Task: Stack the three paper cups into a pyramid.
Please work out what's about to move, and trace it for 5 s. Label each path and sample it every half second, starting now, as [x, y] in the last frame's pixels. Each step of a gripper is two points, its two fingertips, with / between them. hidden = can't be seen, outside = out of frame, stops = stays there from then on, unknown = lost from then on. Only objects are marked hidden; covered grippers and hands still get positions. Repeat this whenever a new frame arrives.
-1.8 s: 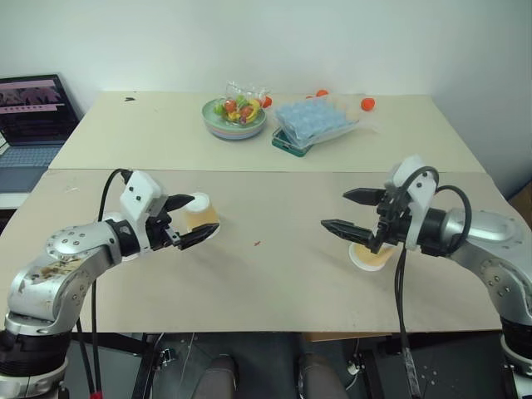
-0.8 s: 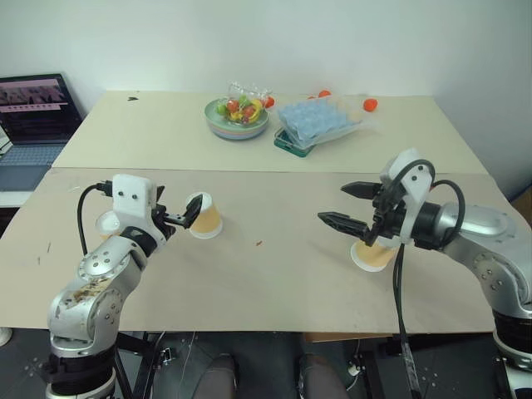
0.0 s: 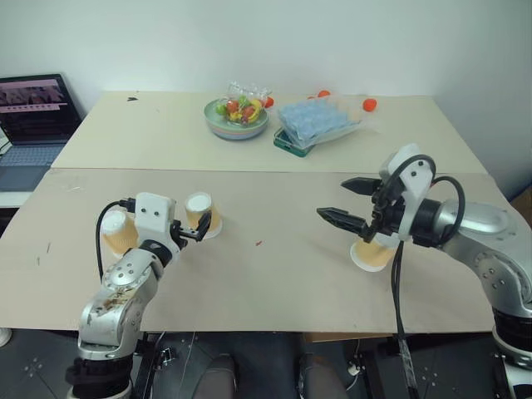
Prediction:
tan paper cup: [203, 215] [203, 215] [236, 213] [268, 215] [281, 239] [283, 249] stops
left gripper: [174, 204]/[210, 211] [186, 195]/[222, 203] [225, 189]/[254, 204] [262, 188]/[284, 210] [283, 212]/[297, 239] [291, 211]/[303, 243] [288, 172]/[305, 206] [234, 115]/[262, 142] [150, 112]/[191, 125] [111, 164]/[156, 170] [89, 202]/[135, 201]
right gripper: [340, 185]/[316, 209] [343, 180]/[318, 206] [346, 176]/[319, 203] [348, 172]/[320, 200] [351, 169]/[320, 197] [354, 168]/[323, 195] [352, 166]/[321, 193] [340, 165]/[313, 193] [321, 172]/[300, 201] [312, 184]/[298, 216] [310, 188]/[298, 220]

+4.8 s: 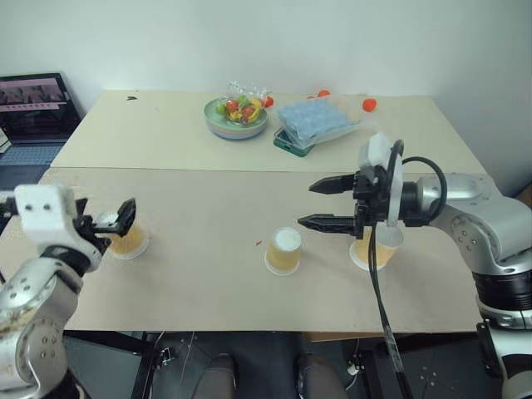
tan paper cup: [283, 251] [283, 251] [283, 251] [283, 251] [283, 251] [283, 251] [284, 252] [289, 254] stops
tan paper cup: [121, 235] [121, 235] [121, 235] [128, 219] [191, 217] [227, 235] [245, 240] [251, 249] [254, 254] stops
left gripper: [87, 198]/[134, 198] [92, 207]/[136, 207] [97, 217]/[139, 215] [103, 202]/[141, 201] [180, 195]/[206, 212] [224, 211]/[240, 238] [245, 216]/[258, 244] [252, 222]/[265, 251] [260, 220]/[272, 252] [258, 205]/[268, 239] [244, 180]/[249, 219]
right gripper: [308, 189]/[297, 221] [313, 186]/[300, 218] [317, 183]/[304, 215] [322, 181]/[306, 213] [330, 184]/[312, 215] [343, 185]/[321, 215] [352, 185]/[327, 215] [355, 185]/[329, 214] [357, 185]/[330, 214] [367, 190]/[340, 219] [394, 205]/[366, 231]

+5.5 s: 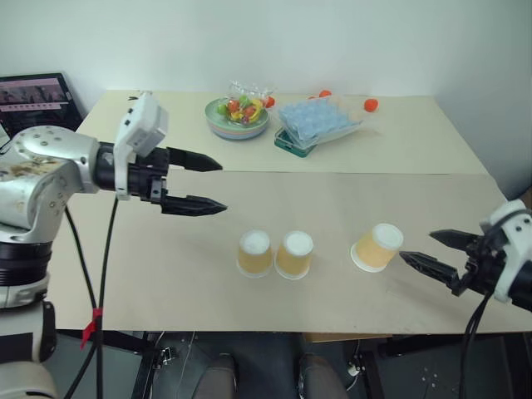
tan paper cup: [375, 248] [372, 245] [369, 244] [366, 243] [365, 233] [364, 209] [364, 185] [316, 188] [284, 207] [274, 216] [270, 219]
left gripper: [223, 168]/[228, 208] [237, 165]/[242, 204] [237, 166]/[242, 205] [236, 166]/[243, 205] [237, 168]/[243, 207] [236, 172]/[243, 212] [236, 176]/[242, 216] [239, 183]/[244, 222] [239, 184]/[244, 224] [242, 181]/[247, 221] [245, 178]/[249, 219]
right gripper: [429, 234]/[399, 253] [427, 244]/[397, 259] [413, 235]/[384, 251] [399, 226]/[372, 243] [385, 210]/[358, 227] [384, 183]/[356, 202] [382, 155]/[355, 176] [330, 154]/[306, 178] [292, 172]/[270, 199] [280, 183]/[259, 210] [276, 186]/[253, 214]

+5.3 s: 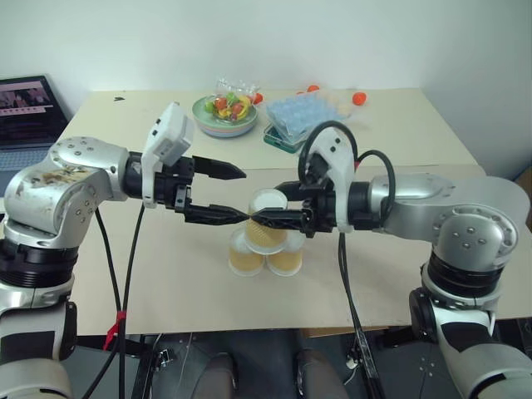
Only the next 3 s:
left gripper: [247, 176]/[250, 217] [247, 175]/[250, 216] [248, 173]/[251, 214] [250, 172]/[253, 212] [252, 170]/[255, 210] [193, 158]/[209, 185] [177, 228]/[192, 259]
right gripper: [274, 188]/[250, 217] [273, 189]/[250, 217] [273, 190]/[251, 218] [278, 187]/[254, 213] [286, 179]/[263, 205] [416, 181]/[390, 204] [406, 231]/[387, 258]

